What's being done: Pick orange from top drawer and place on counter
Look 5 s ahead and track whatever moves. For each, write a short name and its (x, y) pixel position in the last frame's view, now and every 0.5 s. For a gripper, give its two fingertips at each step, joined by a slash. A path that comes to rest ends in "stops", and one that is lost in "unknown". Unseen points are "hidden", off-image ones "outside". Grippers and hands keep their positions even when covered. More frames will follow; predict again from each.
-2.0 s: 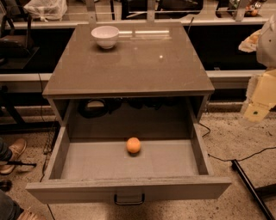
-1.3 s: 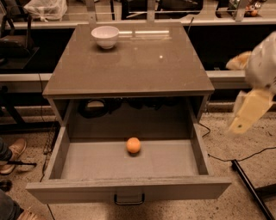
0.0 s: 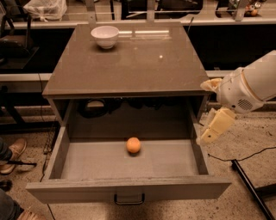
robot gripper: (199, 143)/(201, 86) (184, 151)/(186, 98) (171, 156)/(174, 105) (159, 158)/(164, 110) (146, 161)/(154, 115) (139, 162)/(149, 120) (131, 164)/(145, 124) (125, 165)/(139, 128) (123, 164)/(136, 130) (126, 157)/(132, 137) (126, 152)/(130, 137)

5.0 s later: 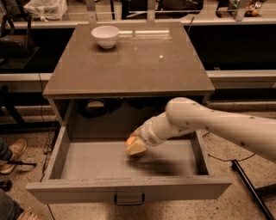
orange: (133, 144) (145, 129) (162, 118) (164, 118) (166, 104) (168, 86) (167, 70) (164, 67) (160, 65) (158, 64) (158, 63)
robot gripper: (126, 152)/(130, 137) (137, 137)/(141, 120) (153, 126)/(157, 107) (155, 127)/(159, 108) (157, 112)/(162, 94) (158, 92)/(165, 76) (157, 74)/(166, 61) (154, 71)/(163, 60) (150, 68)/(159, 58) (148, 66)/(157, 57) (148, 65)/(158, 57)

